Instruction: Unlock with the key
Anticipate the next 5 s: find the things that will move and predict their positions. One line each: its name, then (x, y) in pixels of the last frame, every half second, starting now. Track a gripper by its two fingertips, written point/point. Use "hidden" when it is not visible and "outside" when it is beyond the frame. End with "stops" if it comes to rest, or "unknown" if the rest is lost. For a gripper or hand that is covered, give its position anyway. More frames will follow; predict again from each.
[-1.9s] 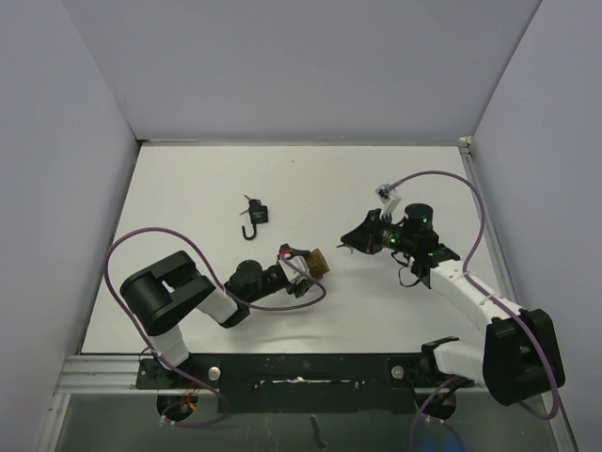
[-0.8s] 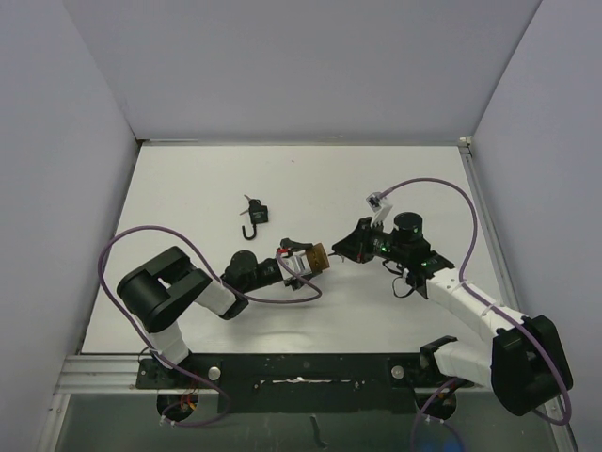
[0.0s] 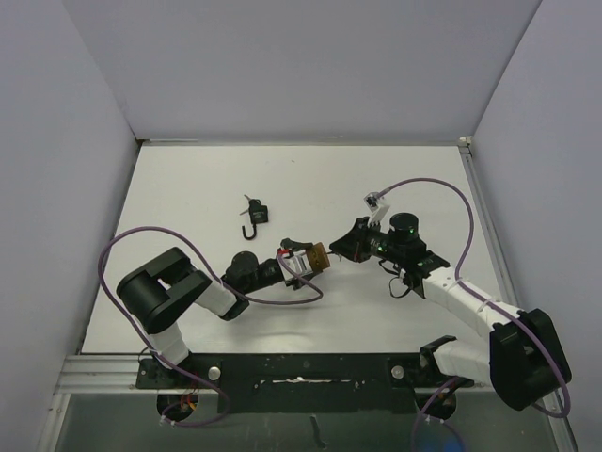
small silver key: (334, 252) (333, 252) (332, 251) (331, 250) (330, 248) (330, 248) (328, 242) stops
robot's left gripper: (314, 247)/(322, 269) (313, 246)/(322, 267) (314, 246)/(323, 267) (314, 246)/(323, 266) (314, 245)/(323, 265) (315, 246)/(324, 266) (312, 241)/(322, 261) (310, 239)/(321, 258) (311, 242)/(322, 261) (311, 239)/(322, 258) (315, 237)/(326, 257)
robot's right gripper: (330, 245)/(332, 245) (329, 245)/(330, 245) (329, 245)/(330, 245) (327, 243)/(328, 243) (326, 242)/(327, 242) (326, 242)/(327, 242) (323, 237)/(324, 236) stops

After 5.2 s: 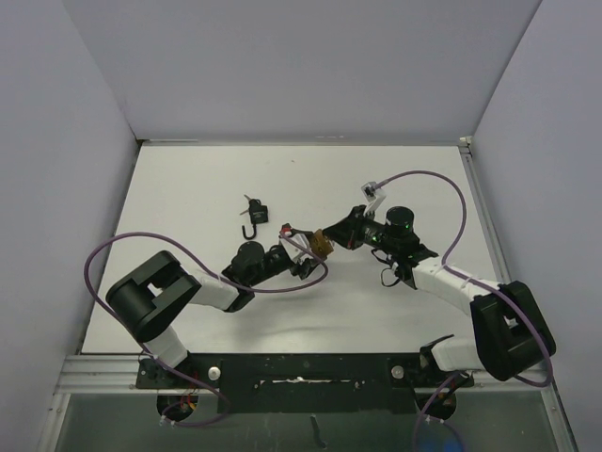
brass padlock: (319, 246) (320, 244) (319, 242) (317, 239) (316, 235) (320, 227) hidden (307, 226) (310, 226) (315, 225) (320, 220)
robot's left gripper: (315, 235)/(327, 255) (314, 234)/(327, 252) (312, 241)/(327, 257) (309, 235)/(326, 248) (308, 231)/(326, 243) (314, 226)/(335, 236) (292, 211)/(314, 215) (293, 223)/(314, 226) (298, 223)/(319, 223) (306, 224)/(327, 222) (309, 217)/(329, 214)
robot's right gripper: (323, 232)/(324, 231) (323, 229)/(324, 229) (322, 234)/(323, 234) (318, 226)/(319, 226) (317, 222)/(318, 222) (324, 216)/(337, 222) (346, 215)/(365, 222) (332, 237)/(355, 237) (327, 245)/(350, 245) (322, 240)/(343, 242) (318, 237)/(338, 240)

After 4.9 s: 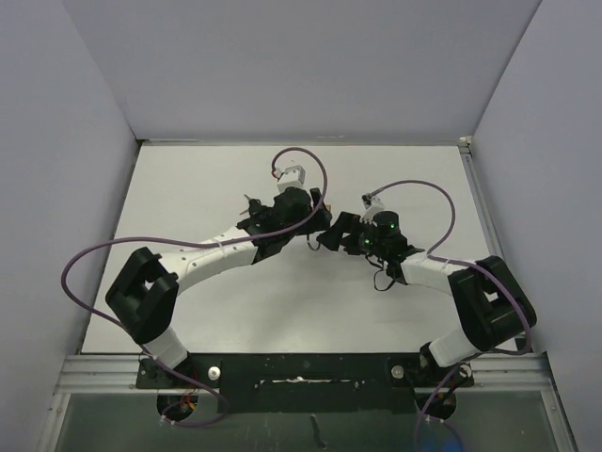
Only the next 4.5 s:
brass padlock: (320, 220) (319, 218) hidden hidden (299, 218) (296, 216) stops
robot's left gripper: (308, 218)/(328, 215) (310, 219)/(329, 214) (297, 221)/(316, 216) (280, 219)/(301, 218) (287, 213)/(307, 212) (288, 209)/(307, 209) (287, 211)/(311, 209) (282, 193)/(313, 193) (214, 213)/(251, 209) (177, 235)/(213, 224)
robot's right gripper: (319, 238)/(339, 240) (315, 239)/(334, 242) (330, 224)/(349, 226) (340, 231)/(362, 233) (344, 228)/(367, 231) (348, 229)/(371, 232) (348, 229)/(370, 232) (348, 230)/(371, 233) (357, 236)/(385, 241) (373, 237)/(403, 246)

